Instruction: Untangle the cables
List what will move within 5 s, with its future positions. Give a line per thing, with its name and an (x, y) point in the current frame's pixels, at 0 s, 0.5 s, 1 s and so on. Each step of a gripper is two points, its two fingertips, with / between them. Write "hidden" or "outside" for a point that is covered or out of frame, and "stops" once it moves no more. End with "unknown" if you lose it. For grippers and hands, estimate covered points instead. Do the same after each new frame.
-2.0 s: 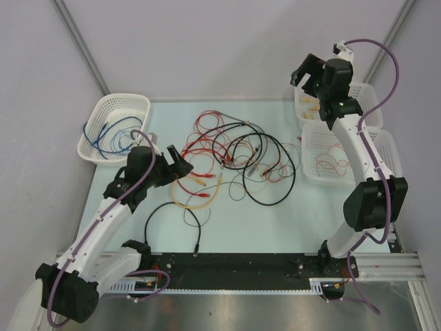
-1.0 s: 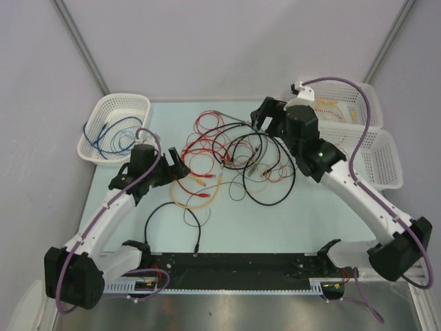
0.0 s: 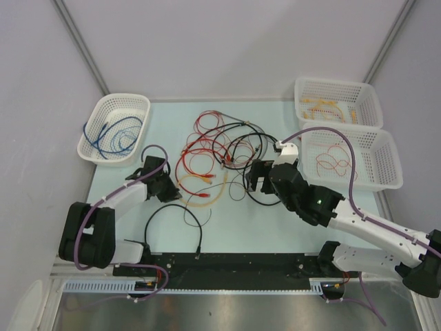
yellow patch cable: (202, 190) (208, 152) (222, 153) (237, 161) (225, 155) (235, 162) (268, 171) (301, 157) (320, 135) (317, 97) (314, 96)
robot's left gripper: (179, 197)/(180, 196) (177, 158)/(177, 158) (210, 157)/(210, 157) (220, 159)/(220, 159) (193, 145)/(193, 145) (221, 153)/(221, 153) (238, 163)/(238, 163) (205, 152)/(227, 152) (181, 161)/(202, 157) (183, 169)/(204, 164) (184, 170)/(204, 165)
robot's right gripper: (247, 175)/(272, 173) (252, 171)/(276, 170) (232, 181)/(250, 170) (225, 190)/(243, 178) (255, 174)/(277, 163) (229, 187)/(250, 174) (224, 183)/(234, 177) (261, 152)/(261, 152) (311, 105)/(311, 105) (317, 51)/(328, 67) (314, 73)/(327, 91)

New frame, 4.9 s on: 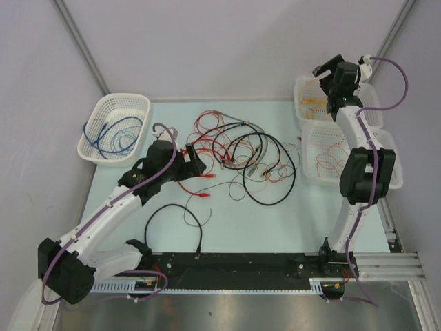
short red patch cable: (203, 162) (203, 162) (203, 162) (203, 162) (203, 162) (203, 162) (203, 162) (203, 162) (203, 162) (204, 159) (207, 152)
robot's left gripper: (184, 171)/(204, 166) (168, 169)/(187, 159) (161, 172)/(181, 162) (145, 144)/(167, 132) (140, 140)/(163, 130) (150, 151)/(172, 143) (161, 167)/(181, 159) (174, 193)/(190, 185) (178, 189)/(185, 184) (178, 185)/(178, 185) (182, 155)/(182, 155)
robot's right gripper: (318, 69)/(330, 87) (229, 110)/(253, 112) (270, 149)/(297, 149) (305, 102)/(334, 107) (320, 97)/(342, 111) (301, 125)/(325, 135) (276, 150)/(300, 153) (260, 171)/(284, 170) (263, 169)/(288, 168) (267, 168)/(292, 168) (275, 163)/(300, 164)

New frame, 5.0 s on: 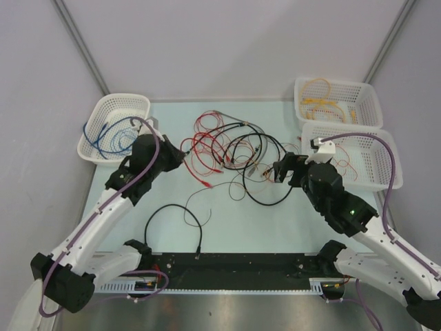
long red patch cable: (201, 158) (202, 166) (202, 166) (203, 166) (209, 164) (221, 160) (232, 170) (237, 172) (255, 141) (271, 127) (262, 130)
short red patch cable: (207, 152) (203, 160) (203, 161) (203, 161) (210, 161) (224, 162) (240, 180) (244, 188) stops
thin red wire: (215, 141) (215, 141) (215, 141) (215, 141) (216, 144) (218, 148) (228, 153) (235, 159) (239, 166) stops
robot's left gripper: (184, 154)/(184, 154) (204, 163)/(205, 163) (183, 165)/(205, 162) (175, 163)/(195, 158) (185, 163)/(185, 163) (207, 145)/(207, 145) (218, 157)/(218, 157) (220, 163)/(220, 163) (206, 155)/(223, 168) (212, 171)/(229, 181) (235, 158)/(251, 175)
robot's right gripper: (275, 163)/(300, 164) (253, 170)/(274, 165) (252, 173)/(274, 168) (253, 172)/(275, 167) (255, 170)/(278, 166) (259, 169)/(280, 165) (261, 163)/(280, 158) (255, 159)/(273, 154) (282, 140)/(282, 140) (293, 131)/(293, 131) (284, 134)/(284, 134)

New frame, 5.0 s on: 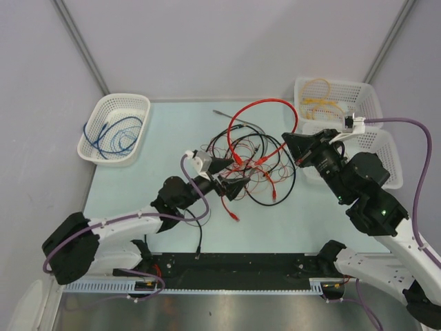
long red patch cable: (263, 130) (261, 134) (269, 129) (283, 111) (255, 122) (241, 132) (288, 111) (300, 108) (328, 137) (345, 159) (348, 162)
thin red wire: (238, 167) (238, 167) (231, 166) (234, 167) (238, 172) (223, 170) (227, 183) (225, 186) (224, 187) (224, 188) (226, 170)
robot's left gripper: (233, 160)/(249, 177) (254, 155)/(254, 155) (216, 147)/(216, 147) (231, 162)/(231, 162) (247, 175)/(247, 175) (248, 135)/(248, 135) (238, 165)/(238, 165) (232, 176)/(232, 176) (225, 173)/(225, 173) (223, 175)/(223, 175) (232, 149)/(232, 149)
robot's right gripper: (285, 133)/(285, 133) (284, 137)/(284, 137) (296, 135)/(296, 135) (307, 120)/(307, 120) (276, 127)/(276, 127) (263, 139)/(263, 139) (315, 124)/(315, 124) (319, 119)/(319, 119) (357, 152)/(357, 152) (346, 150)/(362, 171) (271, 143)/(292, 147)

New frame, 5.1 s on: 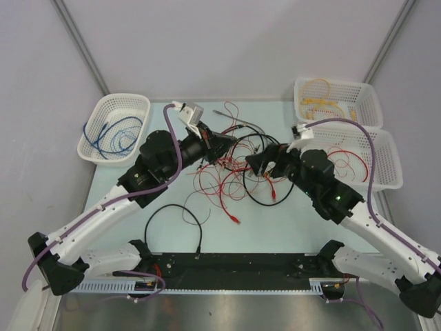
thin red wire: (226, 164) (231, 163) (233, 164) (237, 169) (246, 172) (256, 169) (269, 163) (282, 159) (288, 157) (286, 156) (269, 155)
robot's left gripper: (236, 139)/(236, 139) (248, 140)/(248, 140) (249, 143)/(249, 143) (241, 142)/(248, 148) (202, 140)/(222, 148) (217, 157)/(235, 164) (231, 164)/(247, 171) (248, 181)/(261, 191) (259, 195)/(270, 204) (249, 195)/(249, 195) (189, 191)/(198, 188)
robot's right gripper: (248, 156)/(268, 154) (226, 162)/(246, 151) (235, 156)/(246, 151) (241, 150)/(241, 150) (262, 144)/(262, 144) (278, 131)/(278, 131) (317, 105)/(317, 105) (358, 77)/(358, 77) (343, 79)/(343, 79) (346, 82)/(346, 82) (350, 83)/(350, 83)

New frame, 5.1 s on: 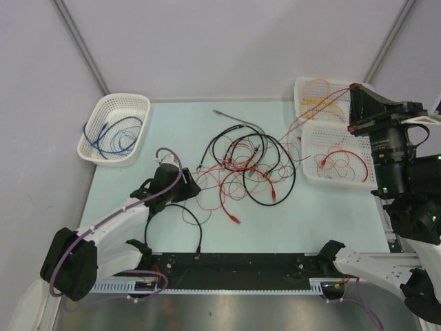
thin red wire: (267, 155) (277, 151) (269, 151) (261, 154) (253, 158) (225, 157) (204, 146) (228, 148) (209, 153) (205, 154) (205, 154)
robot's left gripper: (186, 193)/(199, 189) (190, 176)/(208, 173) (230, 161)/(246, 180) (252, 155)/(266, 175) (256, 156)/(256, 156) (204, 64)/(204, 64) (215, 62)/(215, 62) (220, 70)/(220, 70) (221, 74)/(221, 74) (222, 76)/(222, 76) (217, 74)/(217, 74)
robot's right gripper: (353, 82)/(353, 82) (362, 75)/(362, 75) (323, 76)/(323, 76) (312, 81)/(312, 81) (311, 94)/(311, 94) (285, 130)/(305, 130) (252, 135)/(268, 130) (231, 146)/(242, 139) (222, 152)/(230, 145) (218, 153)/(222, 150) (217, 164)/(233, 149)

